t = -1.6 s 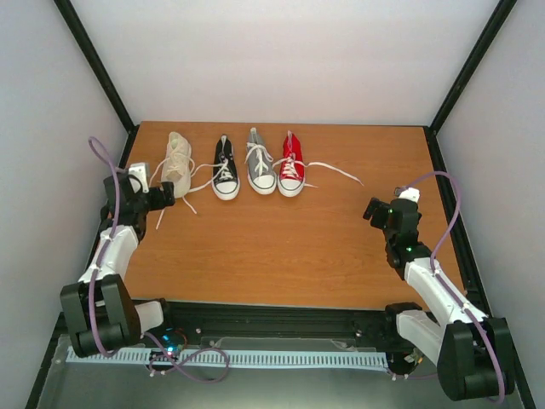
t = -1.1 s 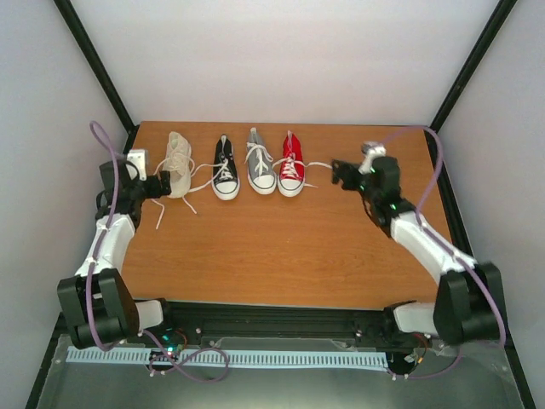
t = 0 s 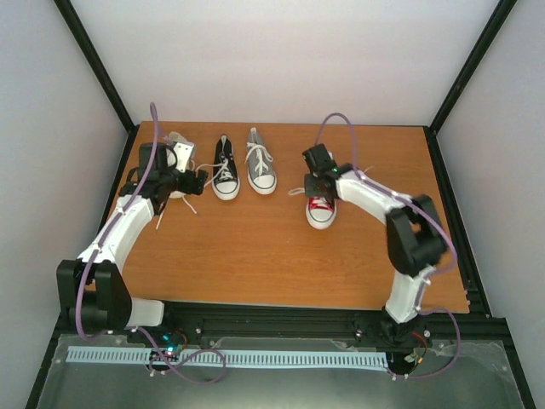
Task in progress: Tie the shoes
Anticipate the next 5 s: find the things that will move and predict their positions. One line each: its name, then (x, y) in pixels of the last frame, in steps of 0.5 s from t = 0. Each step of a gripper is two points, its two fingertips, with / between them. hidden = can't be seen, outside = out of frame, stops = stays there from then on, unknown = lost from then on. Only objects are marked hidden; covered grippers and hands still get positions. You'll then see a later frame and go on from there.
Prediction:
red sneaker with white laces: (321, 196) (329, 193) (336, 191) (345, 189) (327, 206) (300, 226) (292, 233) stops
robot's left gripper: (180, 166)/(208, 175) (234, 187)/(250, 209) (302, 205)/(308, 230) (313, 211)/(313, 212) (270, 210)/(270, 210) (242, 211)/(242, 211) (238, 212)/(238, 212) (255, 245)/(255, 245) (270, 229)/(270, 229) (271, 194)/(271, 194) (255, 197)/(256, 198)
robot's right gripper: (317, 186)/(319, 185) (339, 185)/(341, 185) (342, 178)/(344, 179) (348, 180)/(350, 180) (334, 223)/(336, 223) (290, 220)/(302, 220) (342, 213)/(369, 220) (350, 233)/(367, 239) (365, 231)/(365, 231) (368, 180)/(369, 180) (356, 149)/(356, 149)

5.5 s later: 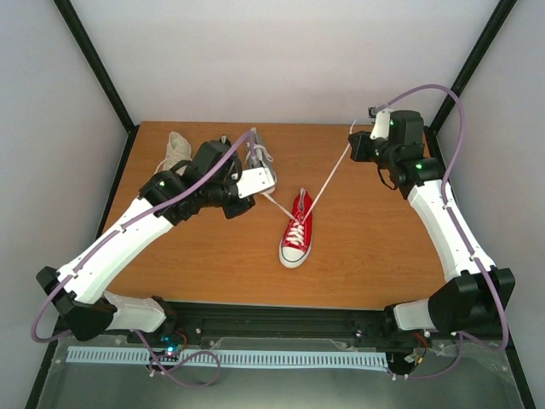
robot's left gripper: (256, 191)/(256, 191) (258, 194)/(258, 194) (262, 216)/(262, 216) (261, 220)/(261, 220) (264, 191)/(264, 191) (268, 187)/(268, 187) (265, 183)/(271, 197) (270, 198)/(279, 210) (283, 208)/(292, 218) (290, 217)/(291, 218) (288, 201)/(288, 201)
robot's right gripper: (351, 137)/(351, 137) (341, 152)/(342, 152) (277, 190)/(278, 190) (257, 206)/(269, 198) (280, 202)/(289, 190) (272, 200)/(278, 190) (272, 188)/(272, 187) (286, 189)/(287, 189) (296, 188)/(297, 188) (299, 190)/(300, 191) (300, 194)/(300, 194)

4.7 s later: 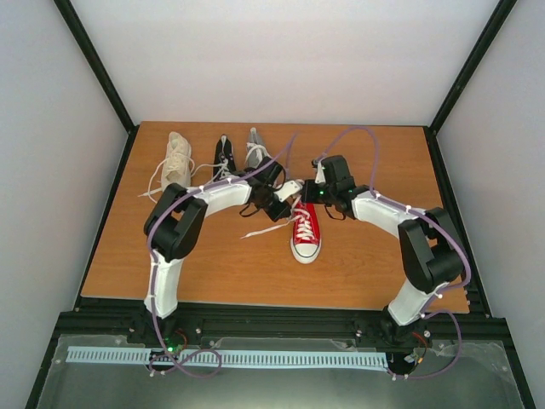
robot's left gripper: (290, 215)/(290, 216) (288, 206)/(289, 207) (286, 212)/(286, 212) (287, 208)/(287, 208) (288, 208)/(288, 208) (287, 207)/(287, 207) (288, 203)/(288, 203) (288, 204)/(288, 204) (290, 207)/(290, 207) (290, 208)/(290, 208) (287, 204)/(287, 205)
robot's right gripper: (300, 190)/(301, 190) (297, 200)/(298, 200) (306, 208)/(317, 208) (302, 217)/(307, 216) (294, 213)/(297, 212) (301, 212)/(304, 211) (291, 216)/(293, 215) (290, 209)/(292, 208) (296, 202)/(300, 202) (292, 205)/(299, 204) (294, 205)/(295, 205)

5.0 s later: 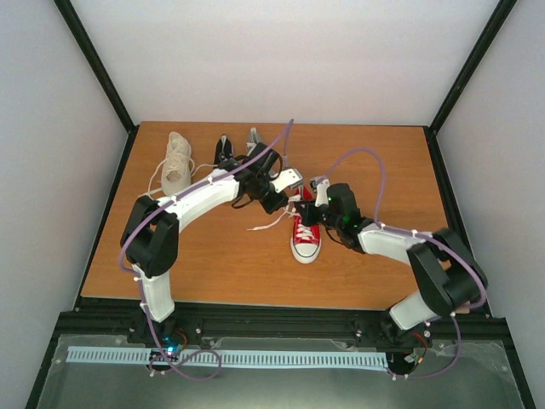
robot's left gripper: (286, 204)/(286, 204) (286, 206)/(286, 207) (266, 208)/(272, 232) (261, 216)/(261, 217) (221, 202)/(221, 202) (216, 206)/(216, 206) (227, 201)/(227, 201) (272, 184)/(272, 184) (278, 186)/(278, 186) (283, 236)/(283, 236) (279, 218)/(281, 232)
robot's right gripper: (295, 205)/(295, 204) (311, 218)/(312, 218) (319, 222)/(320, 222) (332, 217)/(332, 217) (368, 236)/(368, 236) (369, 240)/(369, 240) (362, 230)/(372, 236) (303, 218)/(320, 209) (290, 208)/(294, 204) (304, 197)/(304, 197) (306, 200)/(306, 199)

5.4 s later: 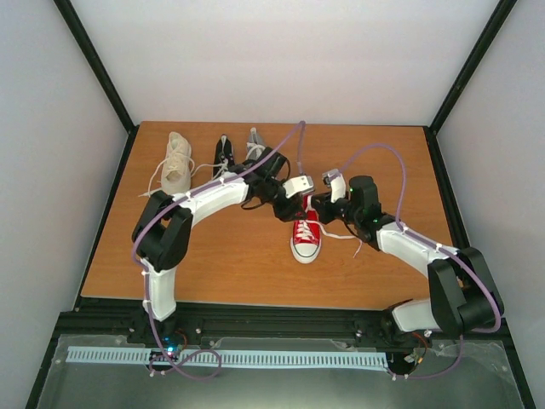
robot's left gripper: (302, 204)/(307, 218) (303, 200)/(309, 210) (309, 201)/(311, 206) (309, 205)/(310, 206) (305, 205)/(305, 205) (304, 206)/(304, 206) stops
robot's right gripper: (309, 198)/(310, 198) (311, 195)/(312, 195) (310, 194)/(311, 194) (309, 192)/(317, 190) (306, 214)/(318, 210) (305, 213)/(311, 211) (309, 208)/(310, 207) (305, 213)/(310, 210) (309, 209)/(310, 209) (294, 229)/(295, 229) (315, 225)/(325, 224)

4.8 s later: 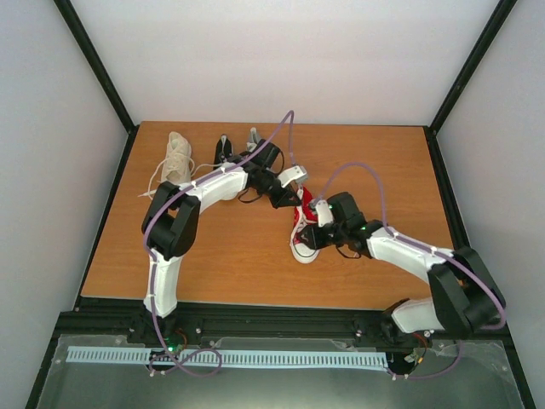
robot's left gripper: (300, 204)/(300, 204) (299, 209)/(299, 209) (298, 209)/(299, 209) (298, 207)/(298, 207) (297, 209)/(297, 209) (297, 208)/(297, 209) (297, 209)/(297, 209) (295, 205)/(298, 212) (268, 193)/(273, 210) (272, 201)/(272, 205) (268, 204)/(268, 205)
robot's right gripper: (298, 236)/(305, 235) (347, 237)/(371, 246) (352, 235)/(352, 236) (294, 178)/(295, 178) (292, 186)/(299, 188) (304, 194)/(310, 195) (295, 196)/(301, 196) (297, 198)/(297, 198) stops

